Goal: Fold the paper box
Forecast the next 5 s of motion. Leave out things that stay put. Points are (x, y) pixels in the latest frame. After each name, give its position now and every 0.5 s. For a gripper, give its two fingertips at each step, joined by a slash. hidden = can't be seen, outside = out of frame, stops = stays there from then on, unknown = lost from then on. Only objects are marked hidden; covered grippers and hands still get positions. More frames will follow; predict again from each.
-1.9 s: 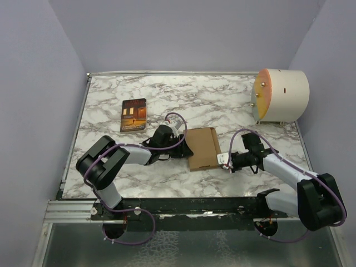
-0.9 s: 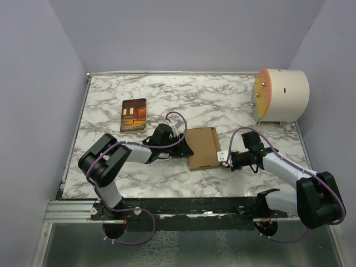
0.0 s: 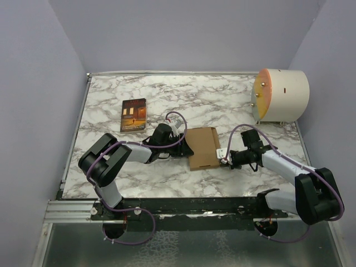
robot's right gripper: (221, 165)/(221, 164) (221, 165)/(221, 164) (222, 165)/(221, 164) (221, 165)/(221, 164) (220, 166)/(220, 165) (219, 166)/(219, 165) (218, 167)/(217, 166) (218, 167)/(217, 165) (219, 163)/(219, 160) (229, 150)/(230, 148) (219, 145)/(226, 138)

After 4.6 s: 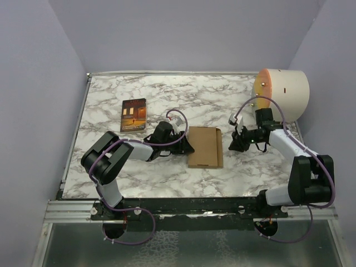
robot's right gripper: (229, 148)/(230, 146) (218, 146)/(225, 141) (216, 144)/(224, 146) (215, 145)/(223, 148) (215, 145)/(221, 147) (216, 146)/(221, 147) (215, 146)/(220, 147) (215, 145)/(220, 146) (214, 144)/(221, 144) (215, 144)/(225, 144) (215, 135)/(224, 136)

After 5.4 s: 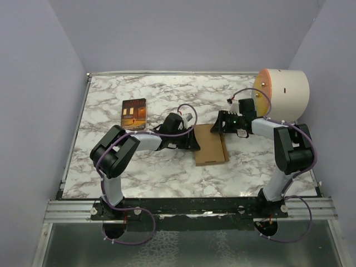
robot's left gripper: (193, 148)/(199, 148) (194, 147)/(199, 147) (194, 146)/(200, 146) (190, 146)/(197, 146) (196, 152)/(202, 152) (196, 152)/(202, 152) (197, 150)/(203, 149) (190, 139)/(196, 139) (192, 161)/(193, 161) (200, 161)/(201, 161) (196, 161)/(198, 161)
robot's right gripper: (211, 131)/(220, 131) (209, 129)/(217, 128) (219, 131)/(231, 131) (221, 148)/(231, 151) (223, 154)/(228, 156) (223, 157)/(226, 157) (221, 153)/(228, 154) (230, 134)/(231, 134) (232, 148)/(233, 148) (226, 148)/(227, 148) (231, 150)/(231, 150)

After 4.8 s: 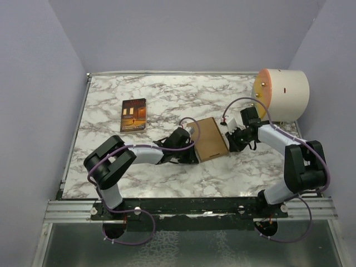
robot's left gripper: (197, 162)/(198, 162) (201, 163)/(202, 163) (203, 165)/(205, 165) (181, 151)/(184, 150) (183, 139)/(185, 139) (183, 138)/(185, 137) (177, 143)/(180, 143) (192, 152)/(194, 152) (184, 147)/(187, 147) (192, 162)/(195, 161) (196, 158)/(199, 158)
robot's right gripper: (230, 151)/(231, 150) (228, 152)/(228, 151) (230, 149)/(230, 148) (220, 125)/(221, 124) (207, 120)/(208, 119) (206, 117)/(207, 116) (219, 129)/(220, 128) (215, 135)/(216, 134) (225, 136)/(227, 135) (227, 151)/(228, 150) (228, 152)/(229, 150)

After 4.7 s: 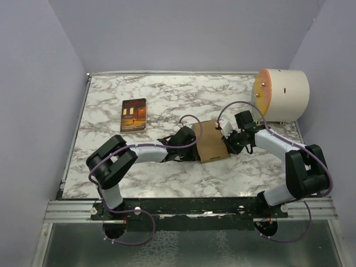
robot's left gripper: (197, 159)/(200, 159) (189, 156)/(193, 156) (177, 143)/(187, 144) (166, 142)/(181, 144) (159, 123)/(175, 124) (155, 95)/(170, 95) (151, 83)/(167, 85) (149, 86)/(165, 88) (147, 86)/(164, 88) stops
robot's right gripper: (227, 152)/(228, 151) (228, 147)/(231, 144) (231, 135)/(234, 132) (232, 123)/(235, 119) (229, 118)/(243, 102) (239, 92)/(260, 77) (249, 81)/(273, 65) (249, 81)/(273, 68) stops

